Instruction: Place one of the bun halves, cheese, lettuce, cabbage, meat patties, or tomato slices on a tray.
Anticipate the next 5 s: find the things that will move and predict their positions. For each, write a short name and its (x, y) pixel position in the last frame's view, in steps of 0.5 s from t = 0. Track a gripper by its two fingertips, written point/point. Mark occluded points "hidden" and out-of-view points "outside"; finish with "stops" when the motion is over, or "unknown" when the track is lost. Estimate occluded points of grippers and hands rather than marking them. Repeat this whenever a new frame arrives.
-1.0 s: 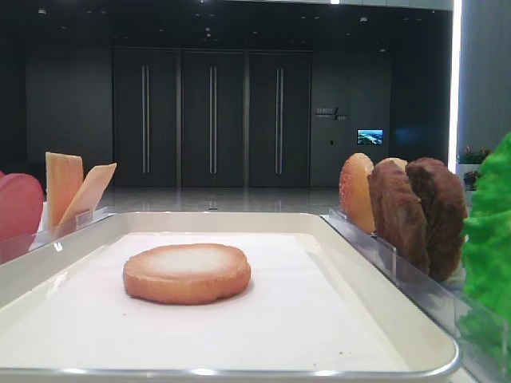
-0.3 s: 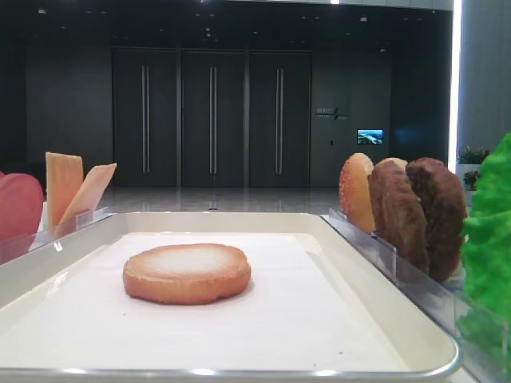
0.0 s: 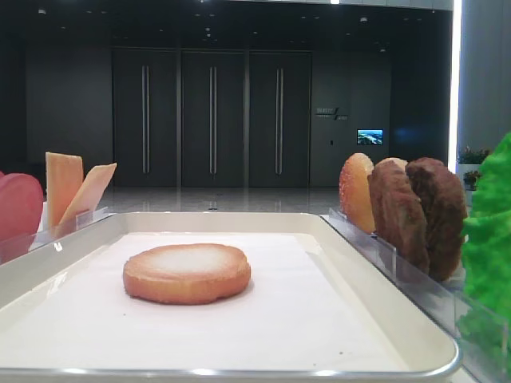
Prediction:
green lettuce leaf: (509, 219) (509, 219) (509, 219) (509, 219) (502, 198) (481, 143) (349, 106) (185, 141) (129, 178) (125, 195) (146, 246)
robot's right gripper: outside outside outside outside outside outside outside (168, 103)/(170, 104) (132, 123)/(134, 125) (134, 148)/(136, 149) (188, 164)/(234, 174)

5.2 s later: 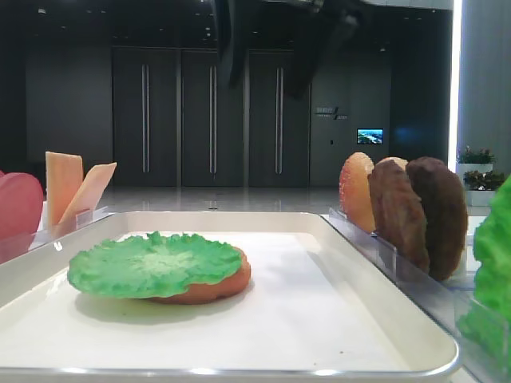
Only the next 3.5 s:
robot's right gripper: (233, 102)/(281, 108) (467, 94)/outside outside outside outside outside outside outside

